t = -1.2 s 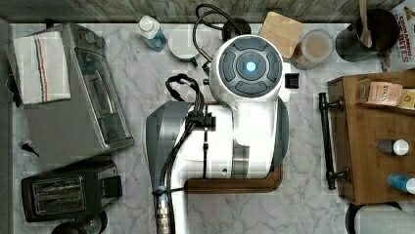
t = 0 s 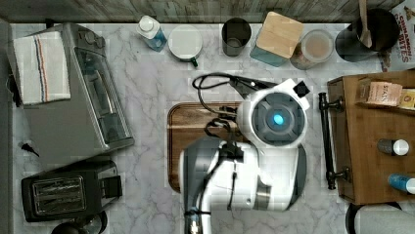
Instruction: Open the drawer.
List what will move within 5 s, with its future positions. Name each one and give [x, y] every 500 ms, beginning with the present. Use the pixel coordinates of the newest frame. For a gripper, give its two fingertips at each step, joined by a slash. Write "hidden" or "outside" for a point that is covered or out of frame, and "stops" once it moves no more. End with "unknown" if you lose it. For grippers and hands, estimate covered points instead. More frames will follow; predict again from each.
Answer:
gripper: [269, 120]/[235, 114] [311, 125]/[276, 127] [343, 131]/[310, 132] [344, 128]/[311, 131] [348, 130]/[318, 138] [350, 139]/[321, 143] [352, 139]/[322, 141] [350, 133]/[321, 134] [342, 140]/[313, 141] [338, 143]/[311, 143] [332, 143]/[306, 144]

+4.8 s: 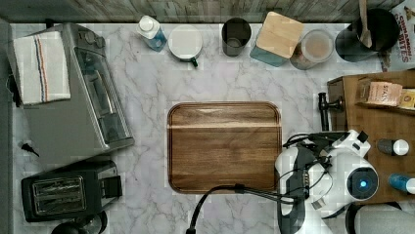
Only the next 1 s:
wooden drawer with black handle: [336, 140] [328, 141] [321, 142]
gripper: [333, 143]/[306, 144] [328, 143]/[302, 146] [318, 144]/[293, 148]

